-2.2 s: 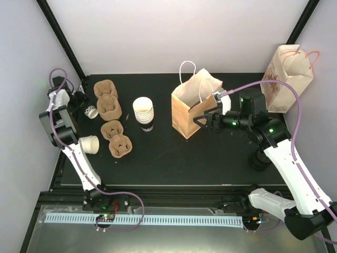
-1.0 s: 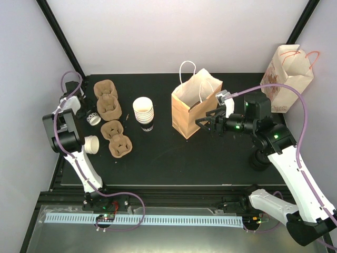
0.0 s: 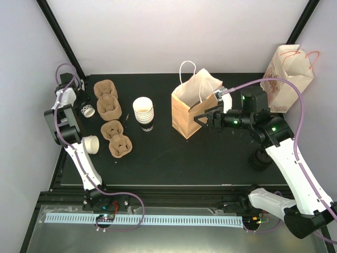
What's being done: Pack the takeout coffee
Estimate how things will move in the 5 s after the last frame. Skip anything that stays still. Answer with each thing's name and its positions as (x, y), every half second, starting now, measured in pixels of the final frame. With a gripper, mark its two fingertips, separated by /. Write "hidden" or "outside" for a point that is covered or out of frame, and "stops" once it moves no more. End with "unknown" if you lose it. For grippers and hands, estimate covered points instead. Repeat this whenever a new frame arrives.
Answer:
black paper cup with stirrers: (84, 105) (84, 107) (83, 108) (85, 108) (87, 109) (90, 110) (90, 113) stops
left gripper: (88, 99)/(78, 106) (89, 101)/(78, 107) (91, 102)/(79, 108) (95, 103)/(83, 109) (98, 104)/(87, 110) (99, 103)/(87, 110) (102, 108)/(90, 116) (104, 116)/(92, 124) (99, 128)/(89, 139) (97, 134)/(87, 145) (100, 131)/(90, 141)
right gripper: (194, 118)/(203, 126) (194, 118)/(203, 127) (195, 119)/(204, 128) (196, 120)/(206, 129) (197, 122)/(207, 130) (198, 122)/(208, 131) (199, 123)/(209, 131) (199, 123)/(208, 132) (197, 126)/(207, 134) stops

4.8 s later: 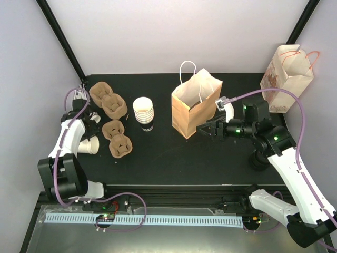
short stack of white paper cups: (87, 145) (87, 146) (87, 145) (87, 144) (87, 142) (92, 132) (107, 128) (135, 133) (158, 144) (162, 146) (162, 147)
white paper cup: (84, 145) (85, 146) (85, 145) (84, 144) (84, 142) hidden hidden (137, 132) (161, 144) (165, 146) (165, 146)
left gripper: (100, 130)/(89, 141) (102, 133)/(92, 140) (103, 134)/(94, 141) (103, 135)/(94, 141) (104, 135)/(95, 141) (102, 132)/(97, 136) (109, 134)/(106, 136) (127, 141)/(125, 143) (147, 151)/(146, 153) (150, 152)/(149, 155) (151, 153)/(149, 155)
right gripper: (196, 128)/(205, 135) (197, 128)/(207, 136) (198, 128)/(207, 136) (198, 127)/(207, 136) (198, 127)/(207, 135) (198, 127)/(207, 135) (197, 129)/(206, 137) (192, 135)/(201, 143) (180, 147)/(189, 158) (184, 133)/(177, 157) (177, 136)/(173, 156)

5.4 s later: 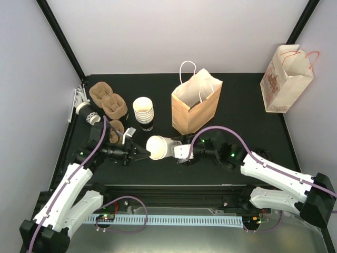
short stack of white paper cups: (162, 147) (161, 148) (161, 148) (160, 145) (159, 138) (157, 131) (129, 117) (103, 133) (100, 142) stops
white paper cup: (165, 147) (164, 148) (164, 147) (165, 145) (175, 142) (181, 141) (175, 139) (172, 142) (172, 146) (171, 148) (170, 150)
left gripper: (151, 153)/(150, 155) (151, 153)/(149, 156) (150, 153)/(149, 156) (149, 149)/(148, 152) (147, 144)/(146, 147) (145, 139)/(144, 142) (122, 127)/(121, 130) (105, 137)/(102, 140) (99, 141)/(97, 148) (99, 140)/(96, 151) (99, 138)/(95, 153)
right gripper: (171, 139)/(169, 155) (170, 140)/(168, 155) (170, 139)/(169, 155) (172, 136)/(170, 153) (182, 135)/(178, 150) (187, 135)/(183, 149) (183, 135)/(178, 148) (181, 141)/(175, 153) (181, 147)/(175, 157) (180, 150)/(175, 160) (179, 151)/(174, 162)

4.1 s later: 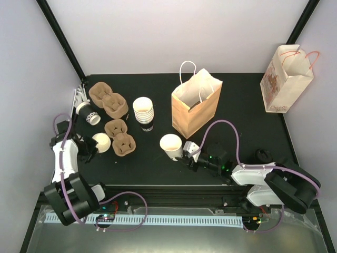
white paper cup: (172, 147) (171, 149) (170, 150) (169, 152) (170, 154) stops
left gripper: (98, 142)/(97, 149) (99, 140)/(96, 151) (99, 138)/(95, 153) (101, 134)/(95, 152) (115, 125)/(108, 139) (128, 122)/(124, 133) (131, 123)/(127, 134) (138, 128)/(134, 138) (146, 134)/(142, 141) (151, 139)/(146, 146) (153, 143)/(147, 150)
right gripper: (181, 148)/(175, 158) (180, 150)/(174, 160) (179, 152)/(173, 162) (178, 154)/(173, 164) (179, 156)/(173, 167) (182, 159)/(174, 170) (189, 157)/(181, 166) (202, 147)/(195, 156) (215, 137)/(209, 145) (232, 132)/(228, 140) (244, 138)/(244, 148)

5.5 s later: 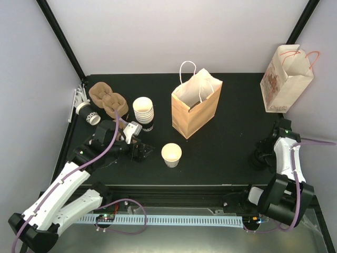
stack of black lids: (261, 159) (260, 157) (259, 154) (253, 144) (249, 140) stops
black cup lid: (263, 156) (262, 153) (261, 150) (254, 140) (251, 136) (251, 136) (251, 136) (251, 136) (251, 136) (251, 136) (254, 133)
right gripper: (258, 144)/(260, 158) (255, 144)/(258, 157) (253, 144)/(255, 157) (247, 136)/(252, 146) (246, 131)/(252, 142) (247, 129)/(256, 140) (247, 127)/(259, 137) (246, 125)/(258, 134) (244, 126)/(258, 133) (244, 126)/(258, 131) (245, 125)/(260, 129)

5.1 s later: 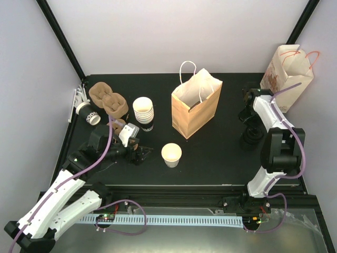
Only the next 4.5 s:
black cup lid: (254, 132) (255, 123) (240, 126) (207, 151) (173, 153) stops
left gripper: (153, 149)/(145, 157) (153, 149)/(145, 157) (153, 149)/(146, 156) (154, 148)/(149, 155) (152, 142)/(148, 149) (151, 143)/(148, 149) (151, 143)/(147, 150) (151, 144)/(148, 150) (154, 147)/(150, 153) (156, 150)/(153, 155)
right gripper: (246, 124)/(261, 129) (246, 117)/(261, 121) (231, 125)/(247, 129) (200, 150)/(215, 155) (165, 154)/(182, 158) (164, 154)/(181, 158) (163, 154)/(180, 159) (164, 154)/(181, 158) (171, 152)/(188, 157) (179, 149)/(194, 157)

